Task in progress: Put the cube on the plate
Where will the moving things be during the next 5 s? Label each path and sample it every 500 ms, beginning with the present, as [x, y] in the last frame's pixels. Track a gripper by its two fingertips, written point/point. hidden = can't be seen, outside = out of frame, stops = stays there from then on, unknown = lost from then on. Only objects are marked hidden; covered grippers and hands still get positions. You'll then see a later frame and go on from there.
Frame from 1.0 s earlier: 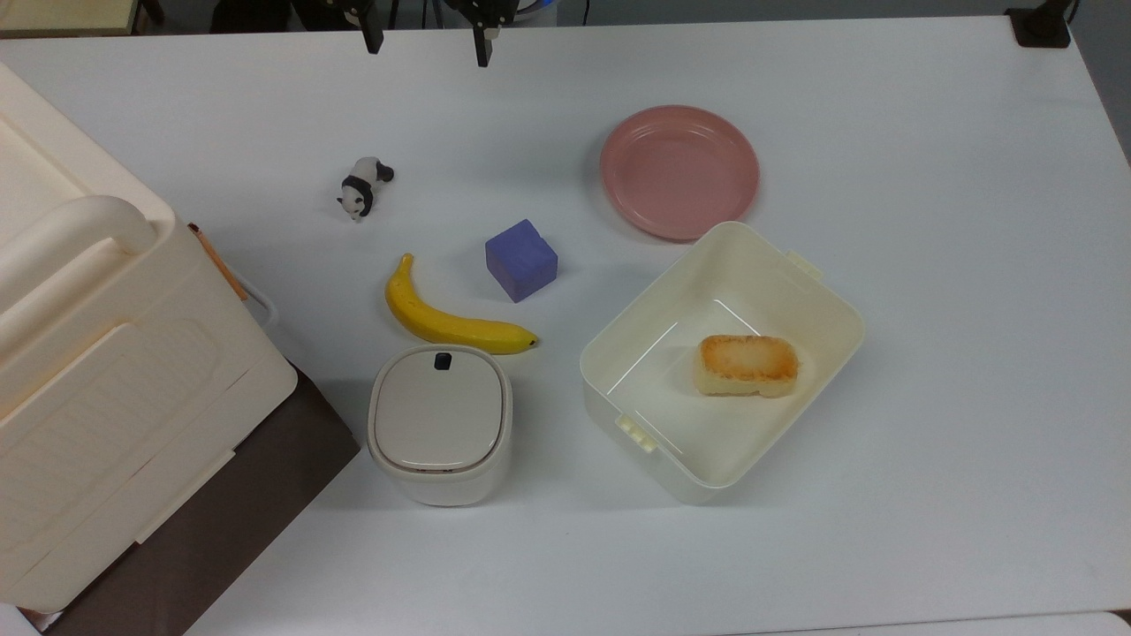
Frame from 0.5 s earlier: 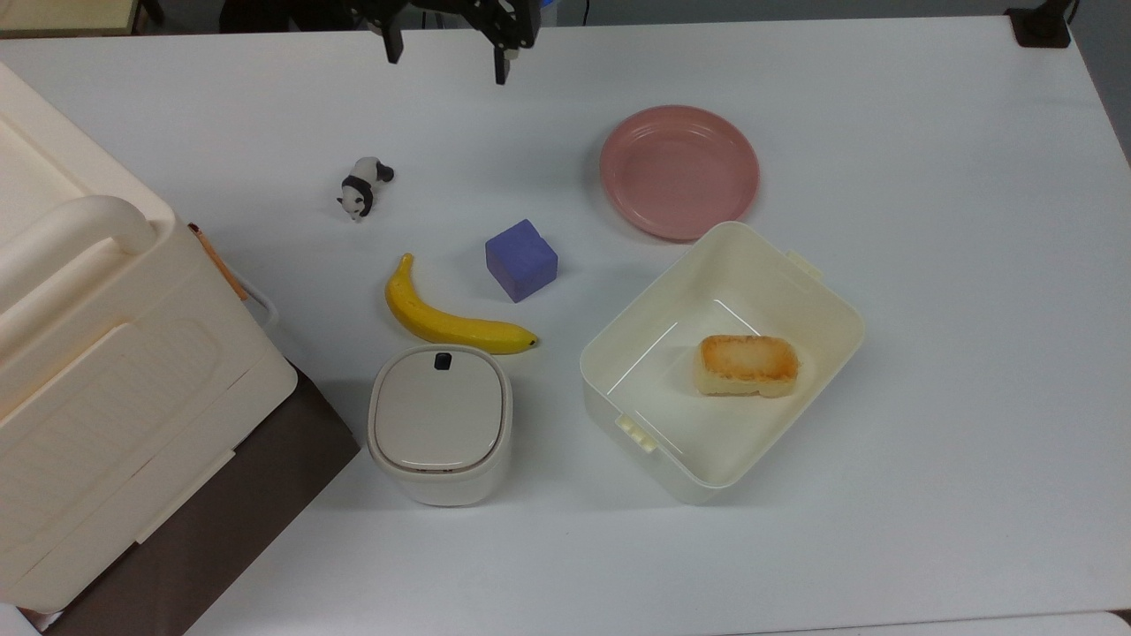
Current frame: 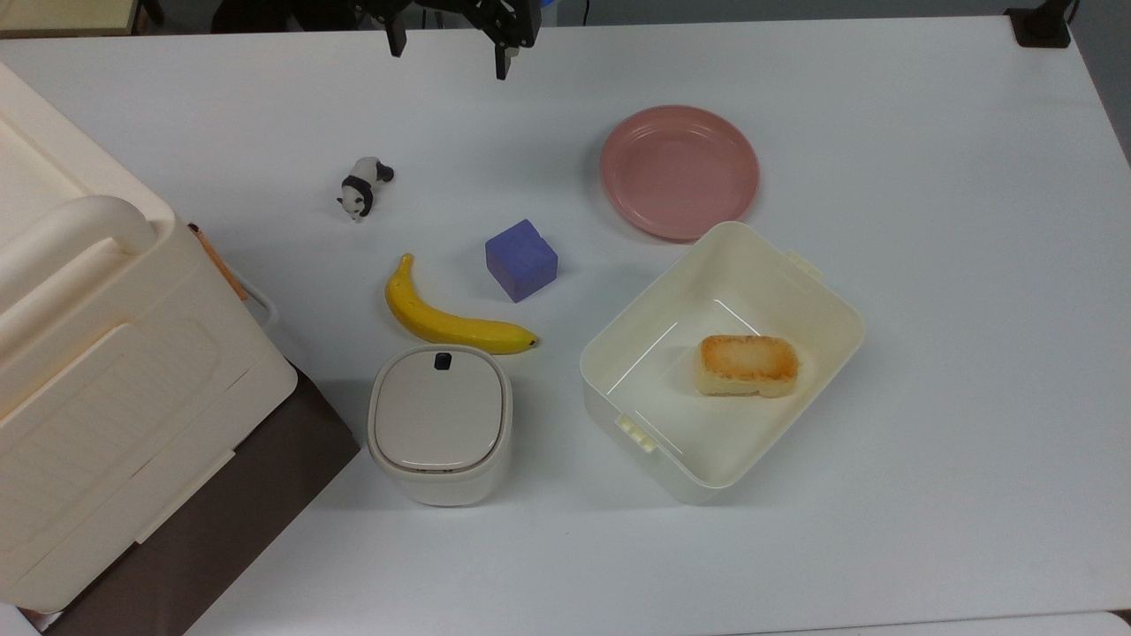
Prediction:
purple cube: [521, 260] [521, 260] [521, 260] [521, 260] [521, 260] [521, 261] [512, 269] [511, 274] [511, 277] [525, 258] [619, 204]
gripper: [403, 50]/[497, 72] [415, 76]/[505, 97] [457, 142]/[540, 158] [464, 187]/[541, 197] [467, 220]/[539, 222] [465, 234]/[531, 225] [480, 237]/[511, 233] [490, 237]/[500, 236] [495, 239]/[498, 238] [502, 223]/[505, 222] [601, 163]/[604, 163]

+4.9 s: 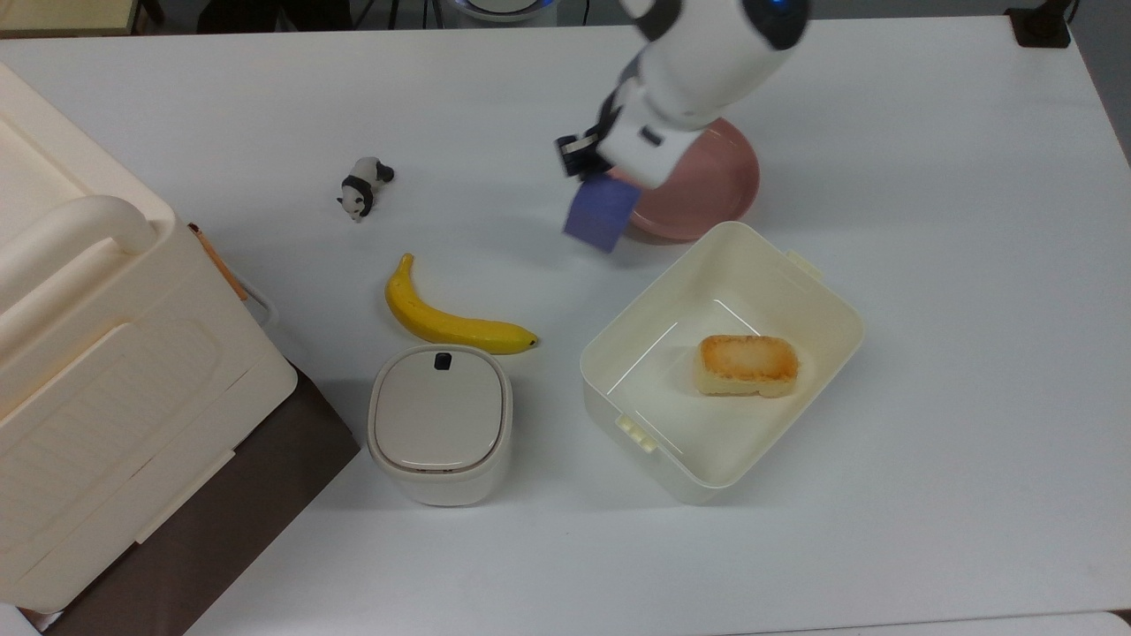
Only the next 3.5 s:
purple cube: [601, 212] [689, 173] [701, 171] stops
gripper: [577, 175]/[580, 174] [669, 136]/[672, 135] [661, 128]/[698, 121] [638, 129]/[701, 121] [554, 68]/[642, 79] outside outside outside

